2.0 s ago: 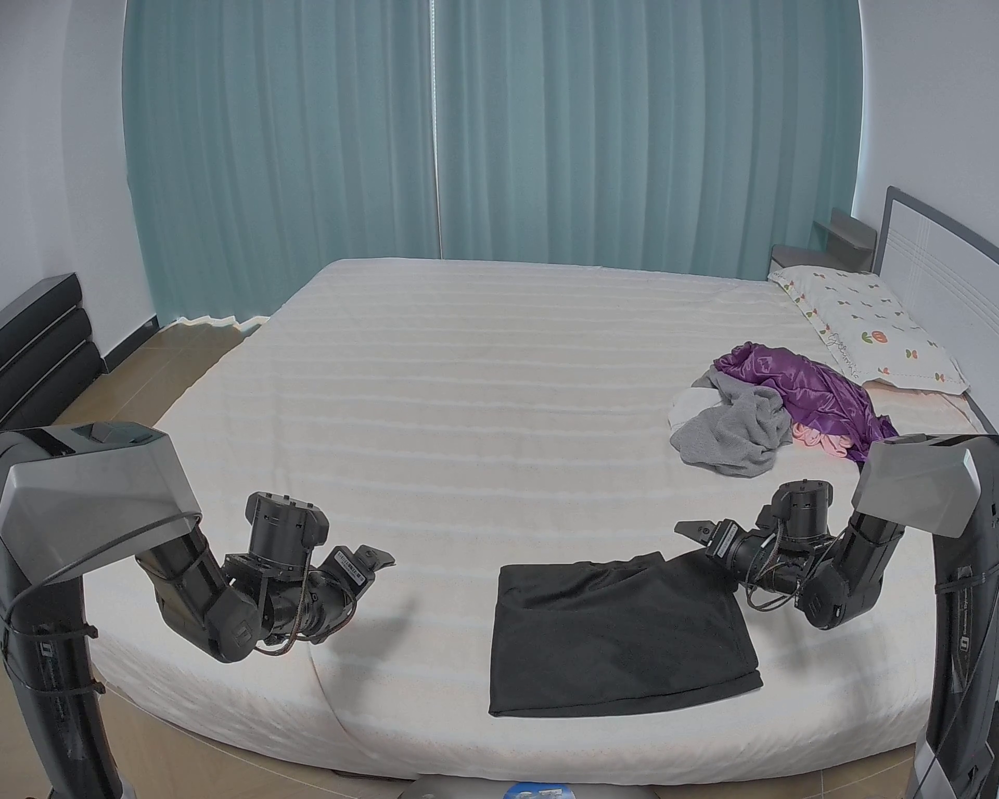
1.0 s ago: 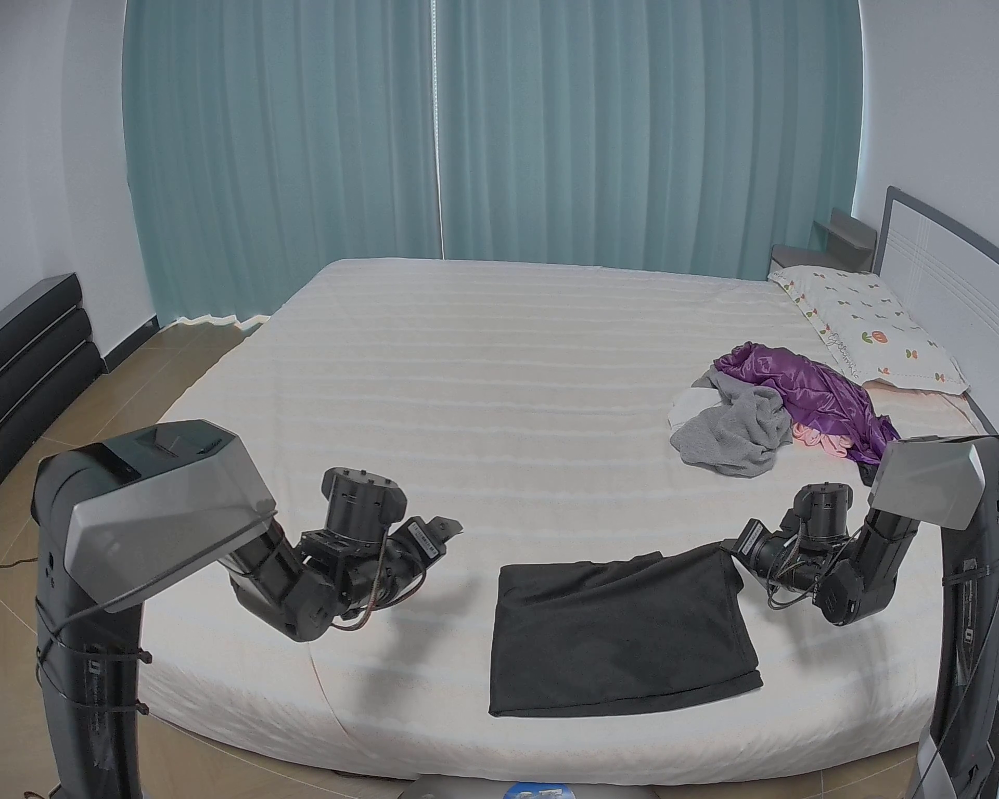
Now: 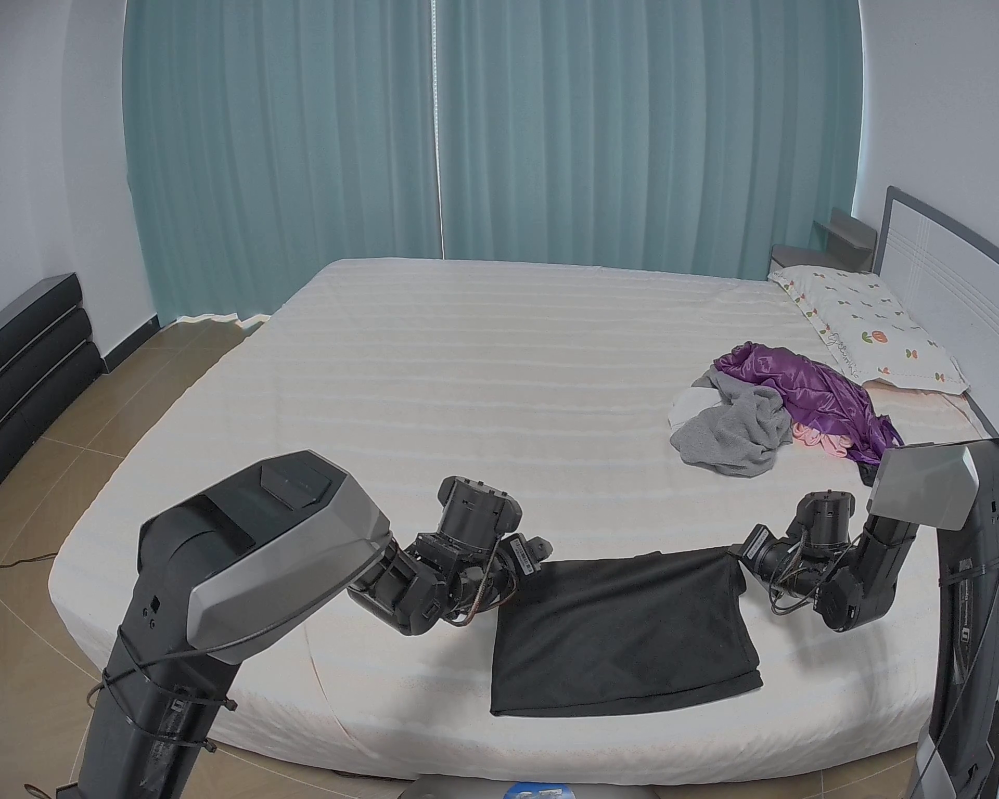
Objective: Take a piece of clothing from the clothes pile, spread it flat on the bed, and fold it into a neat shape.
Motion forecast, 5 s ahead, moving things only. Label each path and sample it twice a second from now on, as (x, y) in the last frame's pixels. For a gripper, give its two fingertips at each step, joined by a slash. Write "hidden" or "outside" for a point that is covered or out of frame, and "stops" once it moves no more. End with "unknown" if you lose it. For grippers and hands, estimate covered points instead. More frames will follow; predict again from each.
robot's left gripper: (480, 575)/(542, 545) (514, 564)/(518, 562) (490, 557)/(494, 555) (465, 572)/(515, 545) (404, 599)/(458, 554) (362, 599)/(404, 544) stops
robot's right gripper: (733, 550)/(735, 552) (733, 548)/(734, 550) (732, 546)/(733, 548) (719, 537)/(741, 561) (731, 546)/(761, 588) (723, 598)/(757, 633) (714, 628)/(753, 651) (745, 654)/(748, 655) (758, 653)/(760, 654) (736, 647)/(779, 660) (724, 557)/(764, 584)

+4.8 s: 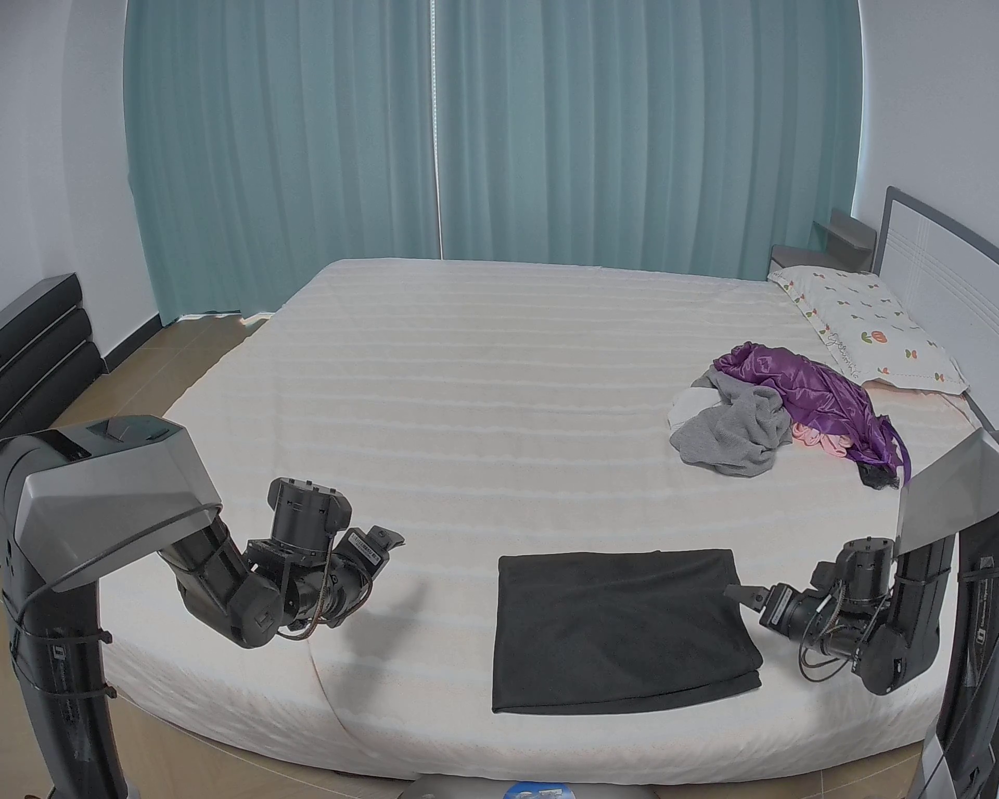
black shorts: (621, 632) (621, 632) (621, 632) (621, 632) (621, 632) (620, 621) (604, 614) (564, 617) (538, 620) stops
robot's left gripper: (357, 594)/(399, 539) (356, 596)/(399, 541) (357, 596)/(399, 541) (357, 597)/(400, 542) (357, 597)/(400, 542) (358, 599)/(401, 545) (360, 596)/(402, 541) (364, 594)/(407, 539) (371, 600)/(427, 560) (384, 606)/(447, 579) (410, 606)/(447, 591)
robot's right gripper: (729, 591)/(770, 615) (709, 536)/(750, 564) (714, 540)/(716, 541) (718, 538)/(722, 540) (715, 523)/(751, 558) (752, 538)/(772, 588) (755, 553)/(774, 602) (751, 556)/(771, 605) stops

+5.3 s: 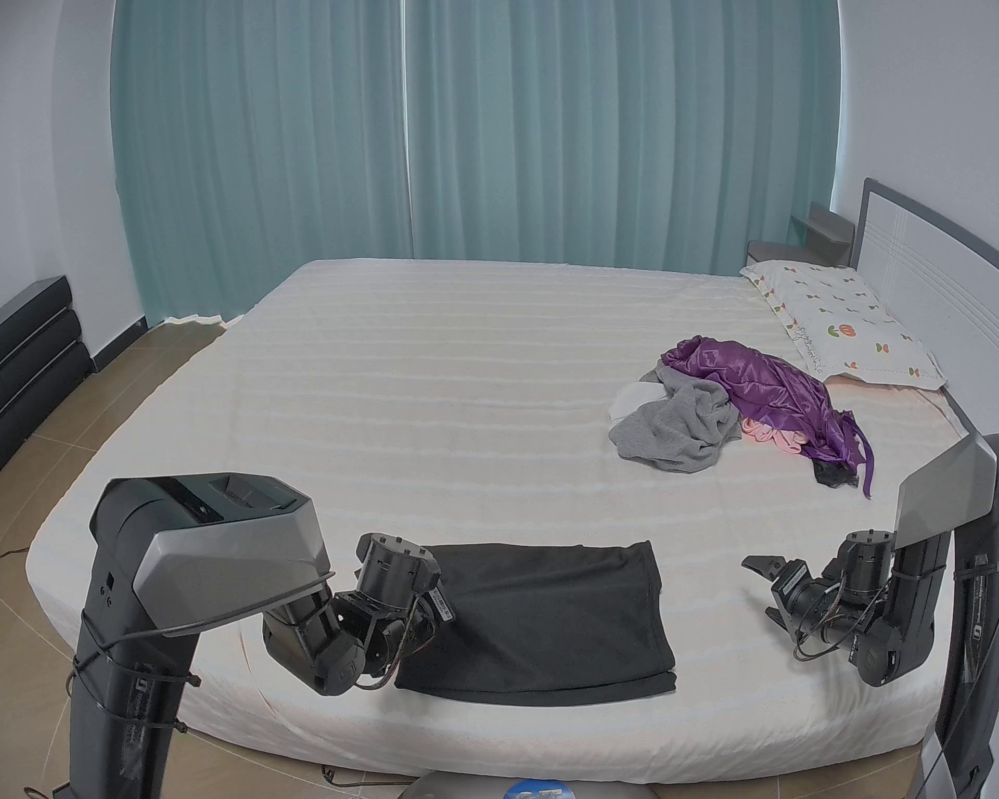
robot's left gripper: (425, 600)/(430, 598) (422, 596)/(426, 594) (419, 595)/(423, 593) (413, 593)/(417, 590) (400, 590)/(404, 587) (397, 590)/(401, 587) (398, 582)/(402, 579) (399, 587)/(402, 585) (379, 603)/(423, 572) (360, 600)/(411, 557) (324, 570)/(374, 522)
robot's right gripper: (746, 563)/(768, 610) (746, 564)/(768, 611) (746, 565)/(768, 611) (745, 565)/(768, 612) (744, 565)/(767, 612) (744, 565)/(767, 612) (744, 565)/(768, 612) (745, 565)/(768, 611) (744, 566)/(767, 612) (747, 561)/(770, 608) (771, 532)/(789, 585)

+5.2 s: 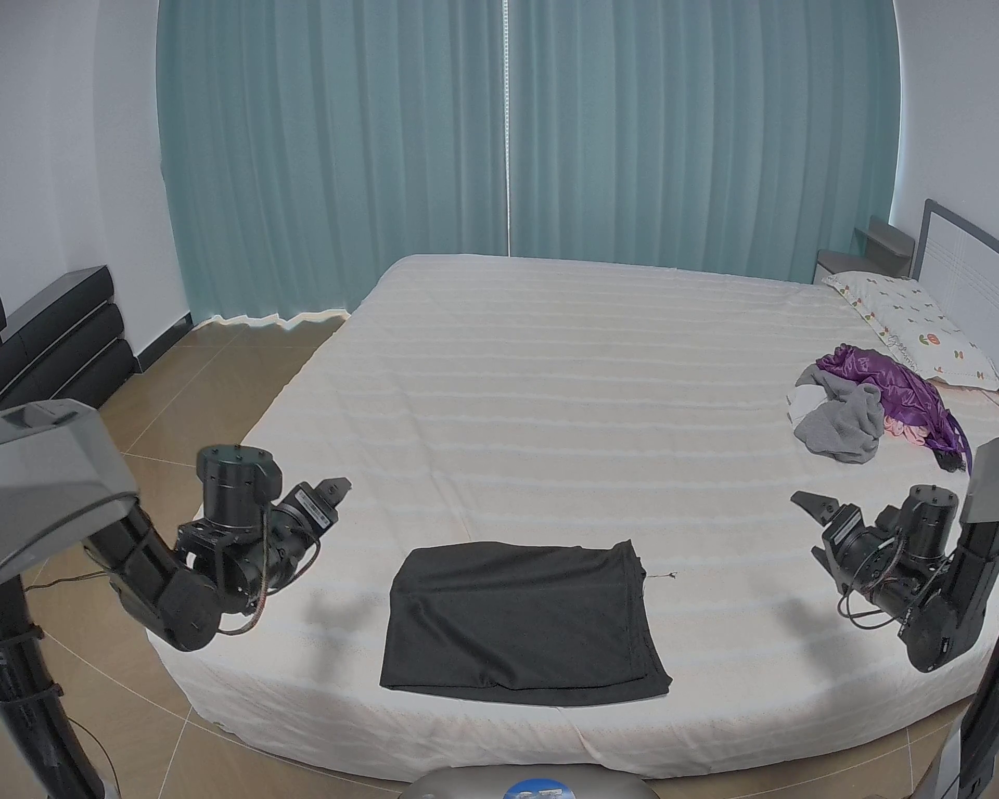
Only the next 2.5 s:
robot's left gripper: (295, 535)/(345, 484) (166, 410)/(230, 361) (36, 398)/(104, 361) outside outside outside/(14, 621)
robot's right gripper: (795, 500)/(814, 552) (888, 408)/(918, 438) (924, 510)/(960, 495) (921, 667)/(968, 618) (971, 642)/outside (944, 666)/outside

